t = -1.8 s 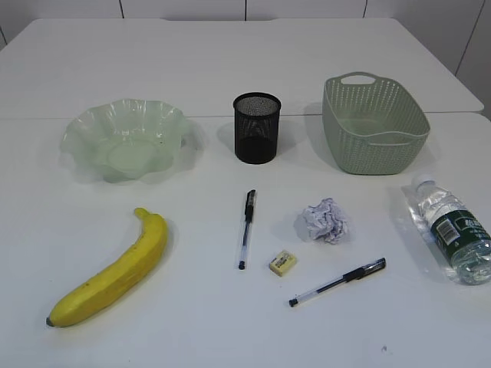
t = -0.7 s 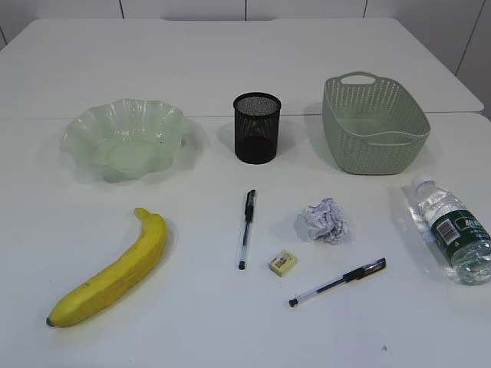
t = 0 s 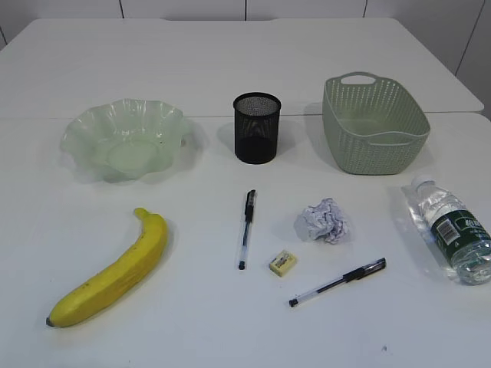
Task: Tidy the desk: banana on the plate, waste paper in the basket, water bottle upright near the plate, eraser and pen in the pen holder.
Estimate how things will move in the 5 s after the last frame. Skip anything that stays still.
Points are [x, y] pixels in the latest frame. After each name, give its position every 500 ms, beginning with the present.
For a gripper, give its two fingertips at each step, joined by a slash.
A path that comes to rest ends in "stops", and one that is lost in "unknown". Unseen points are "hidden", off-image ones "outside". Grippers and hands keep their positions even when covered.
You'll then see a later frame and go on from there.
robot's left gripper: outside outside outside outside outside outside outside outside outside [68, 194]/[98, 214] [108, 224]/[138, 245]

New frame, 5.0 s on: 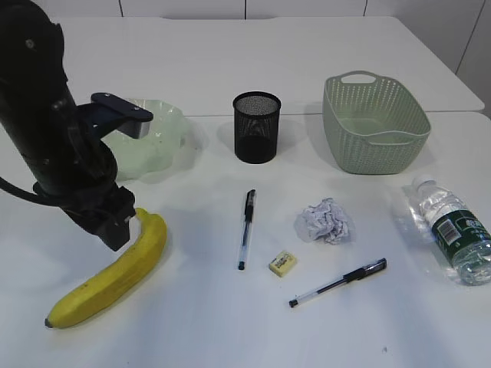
yellow banana: [114, 275] [114, 275] [114, 275] [114, 275] [113, 273] [115, 265] [152, 201] [171, 135] [140, 75] [99, 61] [106, 96]
robot's left gripper: [108, 224]/[138, 245] [128, 258]/[156, 277] [136, 258]/[163, 277] [136, 274]/[163, 294] [136, 271]/[150, 283] [135, 270]/[147, 281] [181, 207]/[195, 213] [196, 123]/[211, 129] [157, 66]/[172, 74] [99, 40]/[115, 43] [119, 96]/[134, 97]

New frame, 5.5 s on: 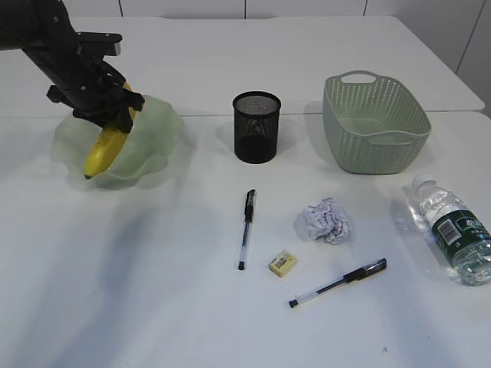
robot's left gripper: [126, 128]/[140, 129] [129, 125]/[142, 126] [130, 130]/[145, 132] [133, 127]/[152, 128] [133, 118]/[153, 119] [114, 39]/[136, 41] [99, 9]/[123, 11] [94, 8]/[119, 10] [93, 16]/[118, 19] stops
robot's right gripper: outside outside outside outside outside [483, 141]/outside [407, 159]/[438, 165] [329, 186]/[367, 188] [297, 186]/[329, 178] [299, 210]/[330, 200] [300, 219]/[329, 205]

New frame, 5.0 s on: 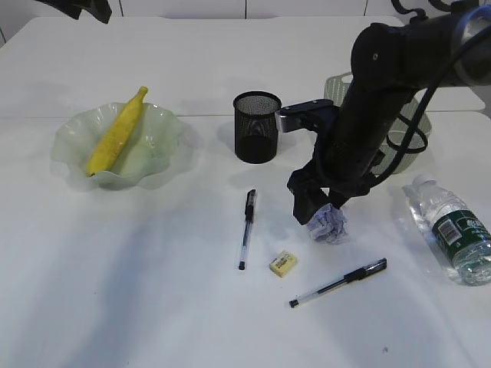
crumpled paper ball: [326, 221] [326, 222] [326, 223] [326, 224] [326, 225] [322, 206] [319, 151] [339, 92] [352, 69] [354, 99] [356, 129]
robot's right gripper: [299, 219]/[329, 206] [299, 216]/[328, 201] [300, 228]/[328, 214] [305, 226]/[325, 217] [317, 224]/[321, 222] [320, 216]/[321, 215] [291, 142]/[293, 141] [310, 74]/[311, 73] [372, 48]/[373, 48] [372, 87]/[374, 87] [360, 101]/[379, 98]

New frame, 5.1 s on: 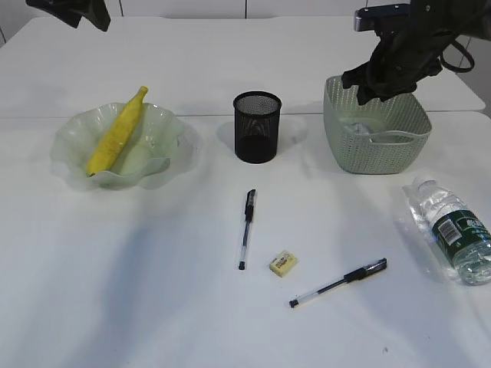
robot's left gripper: [93, 26]/[117, 28] [93, 36]/[117, 38] [93, 36]/[118, 38] [93, 38]/[117, 40] [92, 41]/[116, 43] [89, 42]/[113, 44] [88, 43]/[113, 46] [87, 46]/[111, 49] [86, 48]/[111, 50] stops
robot's right gripper: [360, 101]/[379, 98] [363, 106]/[382, 103] [368, 118]/[388, 115] [378, 132]/[399, 129] [376, 81]/[399, 80] [410, 7]/[445, 7] [437, 55]/[474, 51] [447, 120]/[484, 114] [448, 141]/[487, 133] [432, 179]/[474, 171] [432, 197]/[473, 187]

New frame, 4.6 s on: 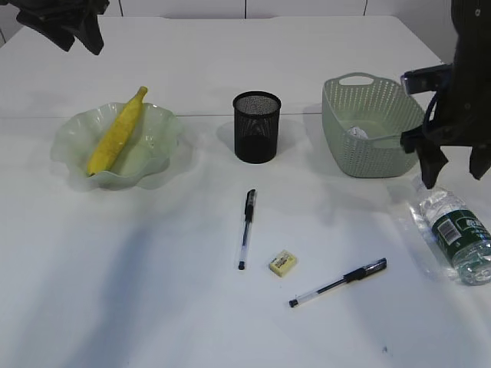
robot's right gripper: [430, 185]/[471, 177] [433, 197]/[473, 187] [441, 197]/[482, 190] [434, 201]/[476, 196] [431, 218]/[471, 213] [428, 216]/[465, 208] [428, 216]/[464, 207] [427, 215]/[463, 206] [424, 214]/[460, 206] [426, 220]/[462, 212] [432, 220]/[458, 214]

